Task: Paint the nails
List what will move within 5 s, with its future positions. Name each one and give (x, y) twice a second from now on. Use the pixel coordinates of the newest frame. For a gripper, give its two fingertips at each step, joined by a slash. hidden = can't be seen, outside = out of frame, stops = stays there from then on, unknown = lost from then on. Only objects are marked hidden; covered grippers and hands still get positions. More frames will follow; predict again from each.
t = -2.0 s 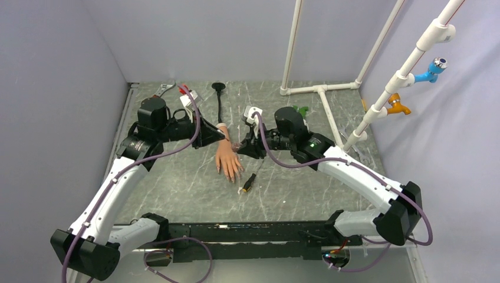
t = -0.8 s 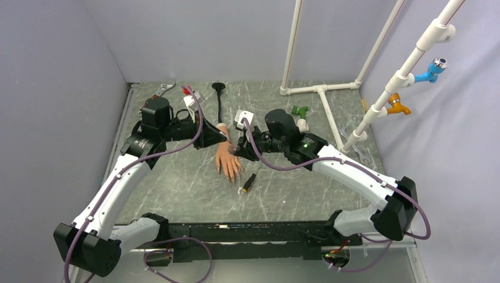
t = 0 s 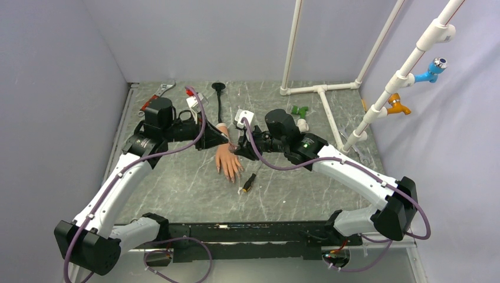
nail polish bottle: (233, 149) (233, 149) (234, 150) (233, 151) (233, 153) (234, 154) (234, 154) (234, 161) (233, 166) (231, 162) (230, 160)
white-topped brush cap: (228, 140) (228, 140) (229, 141) (230, 144) (231, 147) (232, 149) (232, 149) (231, 156) (230, 161) (227, 156) (226, 153)
robot's left gripper: (227, 138)/(228, 140) (227, 137)/(228, 139) (227, 139)/(228, 141) (229, 143)/(230, 144) (230, 145)/(231, 147) (231, 147)/(232, 149) (231, 148)/(232, 150) (232, 155)/(233, 158) (232, 157)/(233, 169) (224, 145)/(227, 157) (225, 145)/(228, 153)
robot's right gripper: (234, 152)/(236, 147) (234, 152)/(236, 147) (234, 153)/(236, 148) (233, 153)/(235, 148) (233, 154)/(235, 149) (233, 156)/(235, 151) (233, 156)/(234, 151) (234, 164)/(235, 158) (234, 169)/(234, 164) (233, 165)/(234, 159) (230, 162)/(232, 157)

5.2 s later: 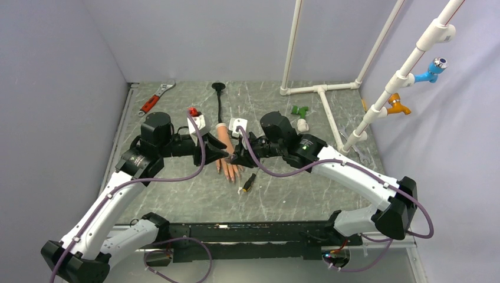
nail polish bottle: (230, 159) (230, 159) (230, 160) (232, 165) (233, 169) (232, 156) (231, 150) (231, 151) (232, 154) (232, 158) (231, 164)
white-topped brush cap: (226, 153) (227, 154) (229, 155) (230, 160) (230, 164) (228, 150) (227, 143) (227, 144) (228, 147) (228, 150) (227, 157)
robot's left gripper: (226, 147)/(228, 154) (228, 150)/(229, 155) (230, 152)/(230, 155) (231, 156)/(231, 160) (231, 160)/(230, 170) (223, 141)/(228, 159) (222, 136)/(228, 147) (226, 137)/(231, 145) (231, 144)/(232, 145) (232, 152)/(232, 155) (231, 157)/(231, 171)
robot's right gripper: (231, 162)/(232, 156) (231, 161)/(232, 156) (231, 162)/(232, 157) (233, 166)/(233, 160) (234, 173)/(233, 168) (232, 160)/(233, 155) (232, 151)/(233, 146) (232, 151)/(233, 146) (232, 152)/(233, 147) (232, 160)/(233, 155) (233, 170)/(232, 165)

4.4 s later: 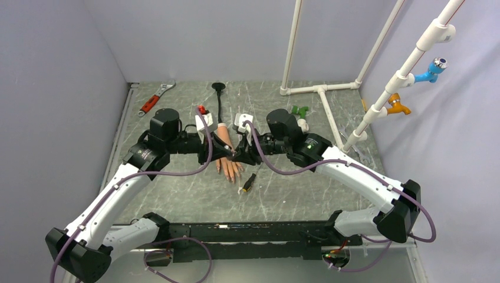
nail polish bottle: (232, 157) (231, 163) (230, 162) (230, 155) (230, 155) (231, 158) (232, 167) (232, 168) (230, 159) (230, 154) (230, 154)
white-topped brush cap: (228, 149) (227, 157) (227, 156) (226, 148) (227, 147) (228, 151) (229, 160) (228, 162) (227, 153) (227, 148) (227, 147)
robot's left gripper: (231, 150)/(232, 153) (231, 161)/(231, 167) (224, 143)/(228, 165) (225, 141)/(229, 154) (228, 145)/(229, 150) (229, 148)/(230, 150) (232, 161)/(231, 164) (230, 153)/(229, 179) (225, 141)/(230, 160) (227, 143)/(231, 152) (229, 146)/(230, 149)
robot's right gripper: (232, 158)/(233, 153) (233, 170)/(232, 165) (233, 164)/(233, 158) (232, 157)/(233, 152) (231, 156)/(232, 151) (232, 158)/(233, 153) (234, 170)/(234, 165) (234, 172)/(233, 167) (232, 158)/(233, 153) stops

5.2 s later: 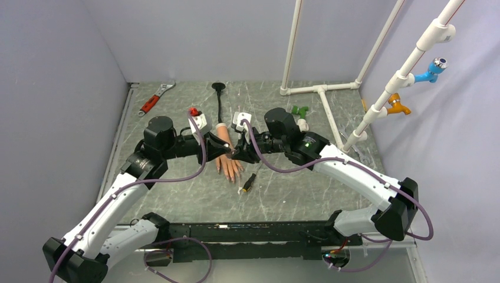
nail polish bottle: (230, 155) (232, 160) (232, 172) (232, 162) (233, 153) (232, 150) (232, 150) (230, 152) (231, 158) (232, 169) (231, 172)
white-topped brush cap: (227, 147) (230, 153) (229, 165) (229, 155) (230, 146) (229, 143) (227, 144) (227, 146) (229, 151) (228, 163) (227, 166)
robot's left gripper: (229, 146)/(230, 149) (232, 152)/(232, 155) (231, 164)/(231, 168) (228, 149)/(228, 175) (222, 137)/(230, 157) (225, 140)/(230, 151) (228, 143)/(231, 150) (229, 143)/(231, 149) (230, 148)/(231, 150) (232, 163)/(231, 166) (233, 157)/(230, 177)
robot's right gripper: (232, 156)/(233, 151) (234, 162)/(234, 157) (234, 174)/(234, 169) (234, 174)/(233, 169) (234, 153)/(236, 147) (233, 152)/(235, 147) (233, 153)/(234, 148) (231, 154)/(232, 149) (231, 157)/(232, 152) (233, 172)/(232, 167) (233, 175)/(232, 170)

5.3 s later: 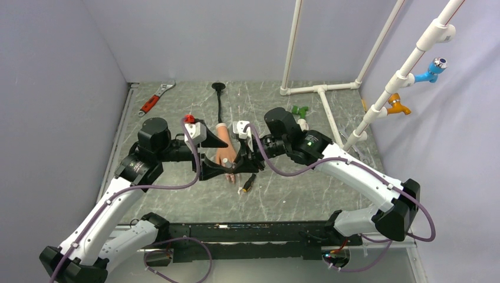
nail polish bottle: (230, 168) (229, 155) (227, 154) (228, 156) (228, 159) (229, 163) (230, 168) (229, 159) (229, 153) stops
white-topped brush cap: (226, 163) (225, 148) (224, 146) (225, 148) (225, 152) (225, 157) (226, 162) (226, 153) (225, 146) stops
robot's left gripper: (227, 145)/(230, 169) (224, 140)/(229, 155) (227, 144)/(229, 149) (228, 147)/(229, 148) (229, 154)/(230, 154) (230, 162)/(230, 163) (230, 153)/(229, 173) (223, 142)/(227, 162) (223, 141)/(227, 154) (224, 141)/(227, 151) (226, 144)/(227, 148)
robot's right gripper: (233, 171)/(233, 165) (230, 156)/(231, 151) (229, 156)/(230, 150) (229, 156)/(230, 151) (230, 162)/(231, 156) (232, 170)/(232, 164) (233, 171)/(232, 166) (232, 162)/(233, 156) (231, 154)/(232, 148) stops

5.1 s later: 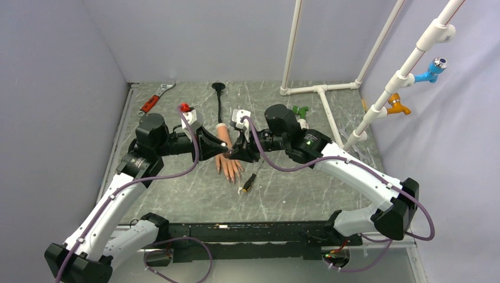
nail polish bottle: (228, 153) (228, 155) (229, 162) (229, 166) (229, 160) (228, 143) (226, 137) (224, 139) (225, 143) (227, 155) (228, 162)
white-topped brush cap: (224, 146) (224, 148) (225, 155) (225, 160) (226, 154) (225, 136) (223, 130) (220, 131) (221, 135) (224, 148) (224, 155)
robot's left gripper: (227, 145)/(227, 148) (227, 147)/(228, 150) (228, 155)/(228, 158) (229, 163)/(229, 166) (225, 145)/(227, 168) (215, 129)/(224, 142) (215, 126)/(223, 135) (219, 129)/(222, 132) (224, 135)/(224, 135) (228, 150)/(228, 151) (228, 148)/(228, 163)
robot's right gripper: (229, 156)/(230, 151) (229, 157)/(230, 151) (230, 165)/(230, 159) (232, 173)/(232, 167) (231, 165)/(231, 160) (230, 143)/(232, 137) (227, 139)/(229, 134) (223, 142)/(225, 137) (224, 145)/(226, 140) (228, 159)/(229, 154) (229, 165)/(229, 159)

